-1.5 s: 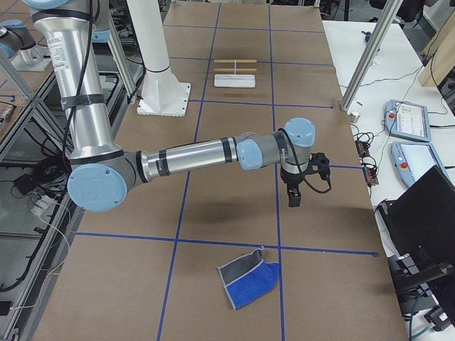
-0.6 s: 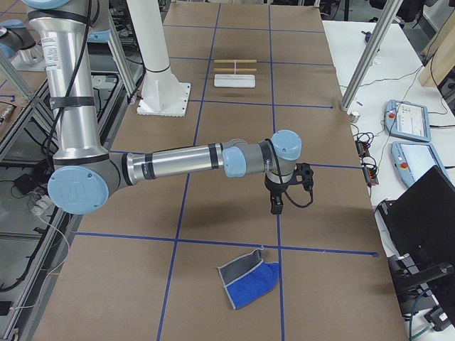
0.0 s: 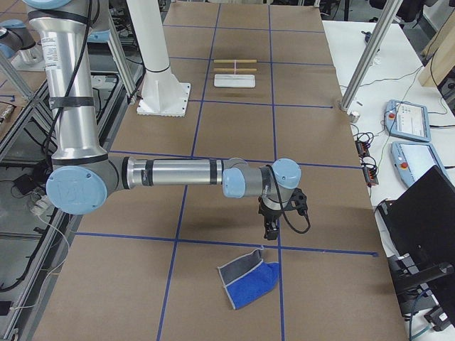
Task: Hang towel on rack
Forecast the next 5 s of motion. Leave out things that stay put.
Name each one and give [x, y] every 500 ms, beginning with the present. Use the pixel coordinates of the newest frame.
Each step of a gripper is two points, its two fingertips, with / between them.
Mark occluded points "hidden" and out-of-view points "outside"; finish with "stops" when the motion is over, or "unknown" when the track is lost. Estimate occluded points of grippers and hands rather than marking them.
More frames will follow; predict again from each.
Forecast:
blue and grey towel: [250, 278] [250, 278] [250, 278] [253, 266] [271, 215] [288, 163] [287, 130] [286, 98] [286, 70] [286, 61] [288, 57]
right gripper: [271, 239]/[270, 237] [270, 245]/[268, 242] [270, 251]/[267, 247] [272, 244]/[268, 240] [283, 196]/[281, 192] [294, 147]/[294, 144] [293, 114]/[293, 111] [292, 81]/[292, 79] [291, 53]/[291, 51] [290, 44]/[290, 41] [292, 40]/[291, 37]

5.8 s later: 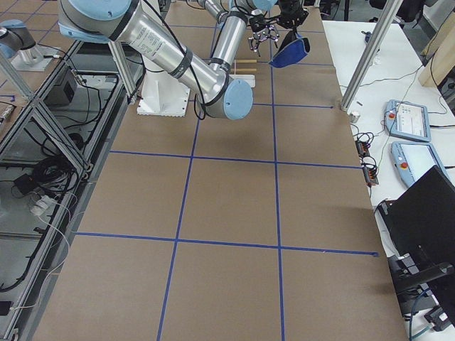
right gripper: [295, 33]/[294, 31] [295, 31]/[294, 29] [294, 30]/[294, 28] [297, 32]/[296, 30] [299, 35]/[299, 33] [300, 34]/[299, 32] [300, 33]/[299, 31] [299, 30]/[298, 28] [294, 24]/[294, 22] [288, 21]/[288, 19] [286, 21]/[286, 18]
left gripper: [259, 56]/[277, 48] [262, 56]/[279, 45] [265, 56]/[281, 43] [266, 55]/[282, 43] [265, 56]/[282, 44] [265, 57]/[281, 45] [265, 58]/[280, 46] [265, 60]/[279, 47] [266, 62]/[279, 48] [268, 61]/[278, 49] [272, 58]/[276, 54]

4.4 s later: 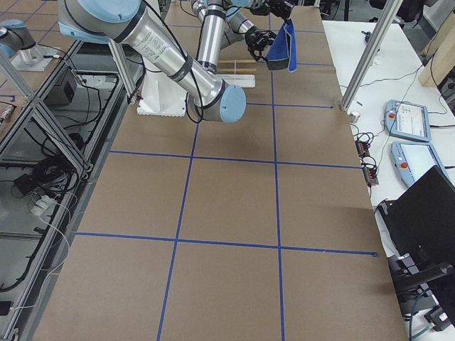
blue and grey towel: [283, 49] [284, 47] [281, 55] [278, 65] [274, 72] [268, 75] [258, 74] [249, 72] [242, 68] [240, 66] [239, 67]
right gripper: [289, 21]/[288, 19] [286, 21]/[286, 19] [280, 27]/[282, 24] [273, 35]/[277, 30] [269, 45]/[274, 37] [268, 57]/[273, 48] [268, 67]/[273, 57] [269, 74]/[274, 63] [269, 75]/[274, 64] [270, 76]/[275, 66] [272, 77]/[277, 67]
left gripper: [267, 61]/[278, 49] [272, 58]/[276, 53] [272, 55]/[275, 52] [271, 52]/[274, 50] [269, 52]/[272, 50] [263, 55]/[266, 53] [255, 55]/[258, 53] [247, 53]/[249, 52] [240, 50]/[243, 49] [237, 49]/[242, 46] [235, 49]/[244, 45]

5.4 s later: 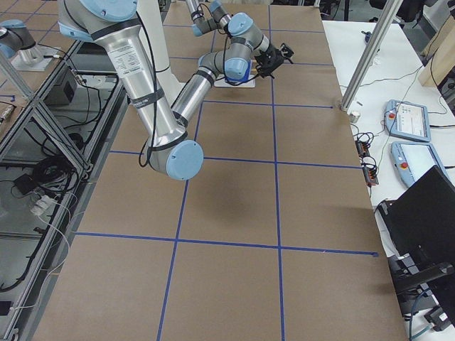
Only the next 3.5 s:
right gripper: [273, 78]/[278, 68] [279, 85]/[282, 75] [287, 109]/[291, 104] [295, 136]/[299, 135] [303, 166]/[305, 163] [305, 182]/[306, 179] [301, 188]/[303, 185] [297, 193]/[300, 191]
left gripper: [234, 49]/[245, 43] [254, 36]/[265, 31] [271, 22]/[278, 18] [284, 11]/[287, 9] outside outside outside outside

